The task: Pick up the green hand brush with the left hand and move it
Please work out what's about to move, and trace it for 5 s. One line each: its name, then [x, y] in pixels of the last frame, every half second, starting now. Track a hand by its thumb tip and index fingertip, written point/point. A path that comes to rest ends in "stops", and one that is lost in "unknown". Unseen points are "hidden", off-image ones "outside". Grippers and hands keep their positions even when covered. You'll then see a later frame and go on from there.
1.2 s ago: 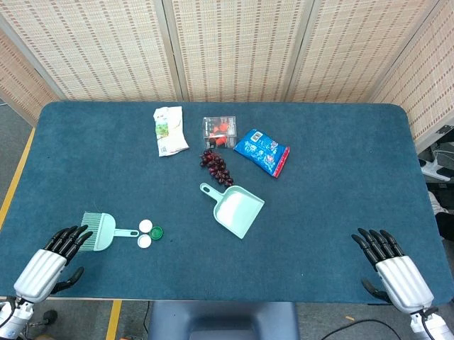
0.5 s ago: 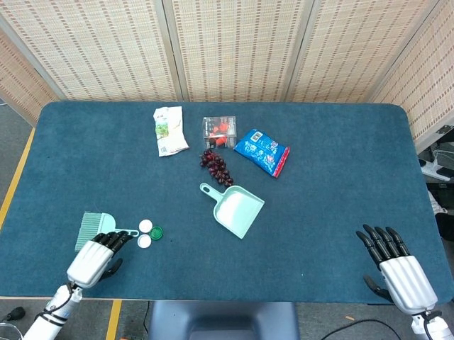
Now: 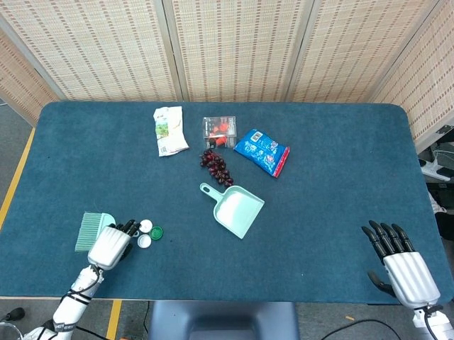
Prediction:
green hand brush: [104, 232] [104, 232] [103, 233] [107, 232] [120, 229] [130, 233] [136, 233] [149, 239] [180, 248] [183, 234] [172, 225]
white bottle cap: [145, 226] [145, 226] [145, 226] [145, 226] [145, 226] [145, 226] [146, 226] [152, 224] [159, 221] hidden hidden
white bottle cap: [144, 242] [144, 242] [144, 242] [144, 242] [144, 242] [144, 242] [145, 242] [151, 243] hidden [196, 254] [196, 254]
green bottle cap: [156, 233] [156, 233] [156, 233] [156, 233] [156, 233] [156, 233] [157, 233] [161, 234] hidden [199, 237] [199, 237]
left robot hand: [131, 245]/[140, 225] [128, 238]/[136, 223] [125, 236]/[133, 222] [128, 235]/[134, 221] [133, 231]/[134, 217] [131, 225]/[129, 212] [137, 228]/[135, 213] [154, 237]/[154, 222] [189, 248]/[191, 233] [192, 238]/[194, 223] [182, 227]/[185, 213]

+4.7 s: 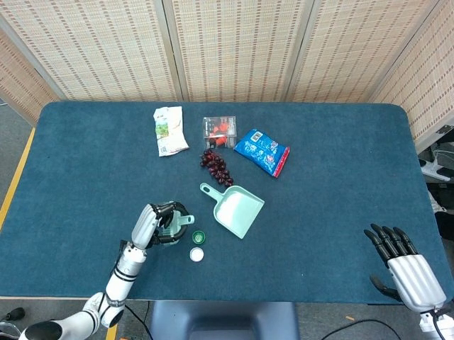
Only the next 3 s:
green hand brush: [175, 223] [170, 227] [194, 240] [187, 233] [150, 226] [140, 233] [140, 233]
left robot hand: [184, 227]/[187, 214] [181, 227]/[184, 213] [205, 246]/[209, 233] [201, 246]/[205, 232] [170, 237]/[176, 219] [156, 239]/[168, 208] [139, 239]/[147, 203]

